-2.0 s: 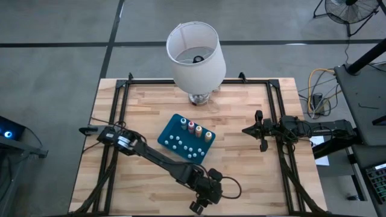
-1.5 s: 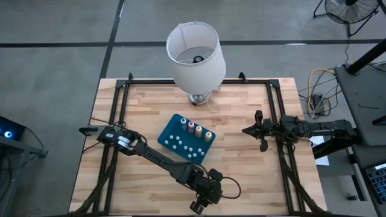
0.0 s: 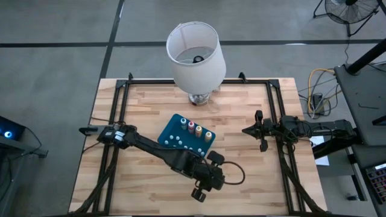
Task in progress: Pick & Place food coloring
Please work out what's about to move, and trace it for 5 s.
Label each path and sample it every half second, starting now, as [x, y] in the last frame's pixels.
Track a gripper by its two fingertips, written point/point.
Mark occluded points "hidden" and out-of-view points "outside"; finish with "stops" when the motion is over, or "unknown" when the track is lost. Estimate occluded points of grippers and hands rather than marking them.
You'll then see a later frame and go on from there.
purple food coloring bottle: hidden hidden hidden hidden [175, 130] [176, 125] [177, 120] stops
robot's left gripper: [219, 178]/[217, 183] [217, 171]/[215, 175] [204, 149]/[204, 154] [185, 132]/[185, 136] [174, 122]/[175, 126] [178, 114]/[179, 117] [177, 114]/[178, 118] [179, 115]/[180, 118] [179, 114]/[180, 117] [181, 116]/[183, 119] [180, 115]/[182, 120]

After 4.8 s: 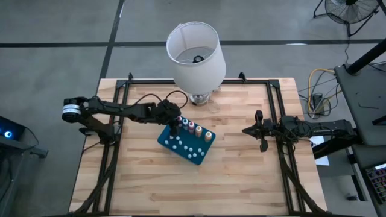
robot's left gripper: [181, 116]/[182, 119] [181, 113]/[183, 120] [176, 112]/[179, 119] [175, 113]/[177, 121] [168, 120]/[169, 121] [163, 124]/[163, 124] [156, 124]/[156, 124] [156, 125]/[156, 125] [157, 128]/[157, 128] [156, 131]/[156, 131] [155, 133]/[155, 133]

